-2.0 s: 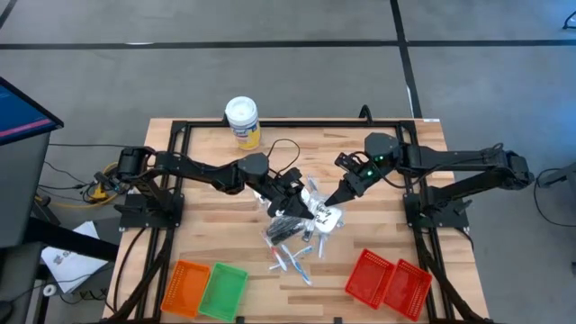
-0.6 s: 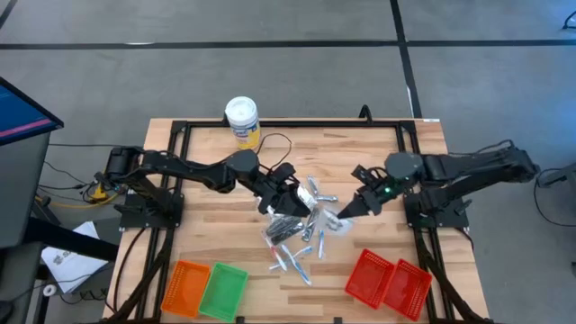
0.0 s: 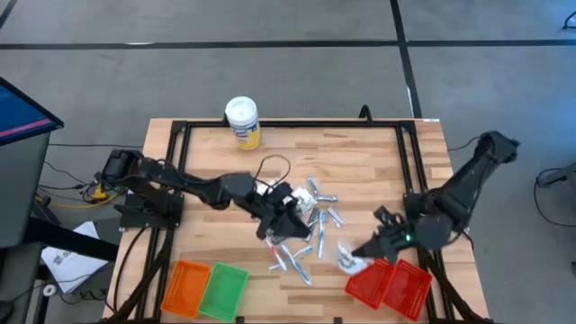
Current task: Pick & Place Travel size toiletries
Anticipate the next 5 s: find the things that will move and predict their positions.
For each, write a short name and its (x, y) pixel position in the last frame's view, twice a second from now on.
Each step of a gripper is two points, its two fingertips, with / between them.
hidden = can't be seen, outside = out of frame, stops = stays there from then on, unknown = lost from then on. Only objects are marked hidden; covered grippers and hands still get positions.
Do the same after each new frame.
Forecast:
clear packet with white contents: (349, 260) (368, 294) (388, 289) (385, 284) (381, 285) (376, 287) (377, 280) (380, 270) (383, 262) stops
robot's left gripper: (311, 235)/(308, 238) (311, 242)/(309, 247) (312, 220)/(312, 224) (310, 215)/(310, 219) (309, 218)/(310, 221) stops
robot's right gripper: (353, 255)/(353, 255) (373, 291)/(373, 291) (391, 287)/(391, 287) (394, 282)/(394, 282) (386, 286)/(386, 286) (381, 287)/(381, 287) (380, 278)/(380, 278) (384, 264)/(384, 264) stops

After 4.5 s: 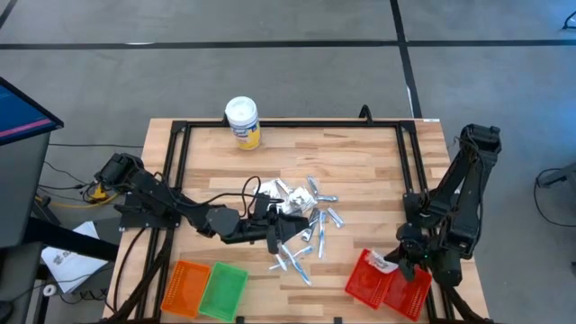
robot's left gripper: (308, 220)/(309, 224) (308, 220)/(309, 224) (308, 220)/(309, 224) (308, 220)/(309, 224) (308, 220)/(309, 224) (308, 219)/(309, 222) (308, 218)/(309, 222) (309, 225)/(311, 229) (290, 227)/(294, 230) (272, 229)/(276, 233) (262, 221)/(270, 227)
robot's right gripper: (385, 258)/(385, 258) (383, 261)/(383, 261) (383, 263)/(384, 259) (383, 264)/(386, 256) (383, 253)/(385, 245) (380, 257)/(379, 249) (375, 256)/(373, 250) (361, 245)/(359, 240) (335, 226)/(335, 223) (319, 226)/(319, 223) (313, 224)/(313, 222)

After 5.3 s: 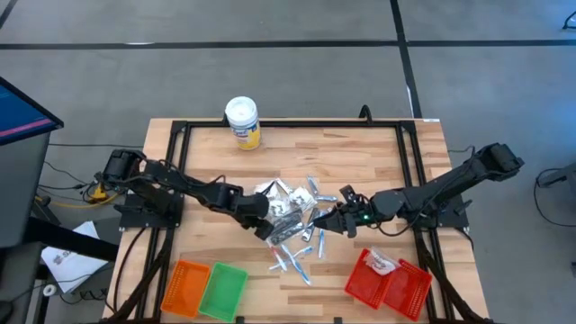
wrapped black comb: (287, 233) (287, 233) (287, 233) (287, 233) (287, 234) (287, 234) (288, 237) (291, 237) (295, 236) (298, 237) (300, 237)
robot's left gripper: (260, 226)/(269, 233) (261, 229)/(268, 236) (266, 226)/(272, 232) (266, 225)/(272, 232) (266, 228)/(272, 235) (268, 230)/(271, 233) (268, 237)/(268, 237) (269, 241)/(269, 241) (285, 237)/(285, 237) (290, 240)/(290, 240) (294, 241)/(294, 241)
robot's right gripper: (313, 224)/(313, 222) (313, 224)/(313, 221) (313, 224)/(313, 222) (313, 224)/(313, 222) (314, 225)/(313, 223) (314, 225)/(313, 223) (314, 225)/(313, 223) (313, 224)/(313, 222) (314, 227)/(315, 225) (317, 233)/(318, 230) (318, 235)/(318, 230)

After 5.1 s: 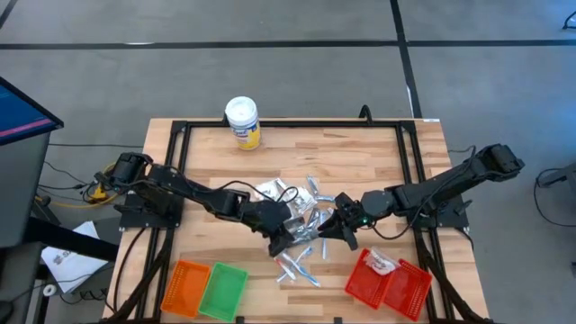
robot's left gripper: (294, 239)/(294, 239) (289, 241)/(289, 241) (282, 238)/(282, 238) (284, 239)/(284, 239) (288, 243)/(288, 243) stops
robot's right gripper: (318, 235)/(318, 230) (322, 239)/(322, 234) (315, 254)/(315, 247) (314, 253)/(314, 245) (314, 247)/(315, 239) (315, 245)/(316, 239) (316, 245)/(316, 238) (316, 243)/(316, 236) (314, 248)/(314, 233) (316, 242)/(315, 224) (316, 241)/(313, 224)

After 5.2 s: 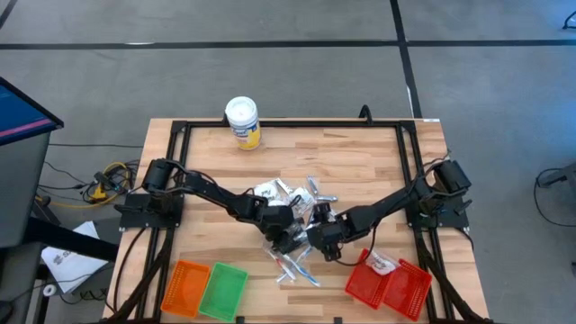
robot's left gripper: (287, 244)/(287, 244) (287, 244)/(287, 244) (288, 246)/(288, 246) (288, 248)/(288, 248) (291, 245)/(291, 245) (299, 219)/(299, 219) (283, 226)/(285, 230) (291, 240)/(294, 252) (295, 235)/(299, 251) stops
robot's right gripper: (316, 241)/(313, 224) (317, 242)/(314, 227) (314, 238)/(313, 230) (314, 235)/(314, 232) (312, 239)/(312, 238) (315, 247)/(315, 247) (309, 250)/(309, 250) (307, 248)/(307, 248) (305, 244)/(305, 244) (304, 240)/(304, 240) (301, 239)/(301, 239)

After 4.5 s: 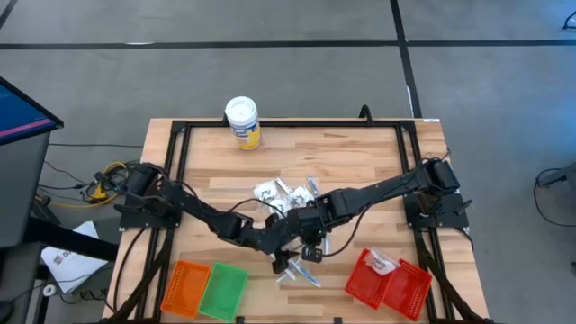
wrapped dark comb: hidden hidden hidden hidden (284, 234) (264, 232) (230, 257) (196, 282) (191, 287) (187, 290) (186, 291)
robot's left gripper: (296, 238)/(299, 253) (297, 236)/(302, 251) (301, 245)/(301, 247) (300, 247)/(300, 247) (300, 232)/(300, 232) (266, 225)/(266, 225) (230, 258)/(231, 258) (199, 277)/(199, 277) (179, 286)/(179, 286) (182, 286)/(182, 286) (184, 286)/(185, 287)
robot's right gripper: (304, 240)/(304, 240) (301, 239)/(301, 239) (301, 239)/(301, 239) (302, 244)/(302, 238) (301, 241)/(301, 231) (300, 238)/(299, 229) (313, 243)/(309, 233) (322, 253)/(317, 242) stops

